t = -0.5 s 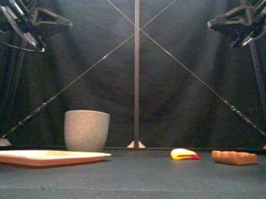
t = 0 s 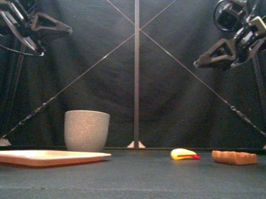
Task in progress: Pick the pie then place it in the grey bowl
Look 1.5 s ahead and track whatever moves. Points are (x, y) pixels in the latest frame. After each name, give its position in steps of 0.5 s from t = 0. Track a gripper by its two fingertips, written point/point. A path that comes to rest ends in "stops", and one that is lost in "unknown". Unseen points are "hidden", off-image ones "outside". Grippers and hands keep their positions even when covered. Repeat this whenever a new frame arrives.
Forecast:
robot's right gripper: (198, 57)/(198, 58) (209, 72)/(199, 86) (235, 118)/(217, 125) (250, 152)/(224, 152)

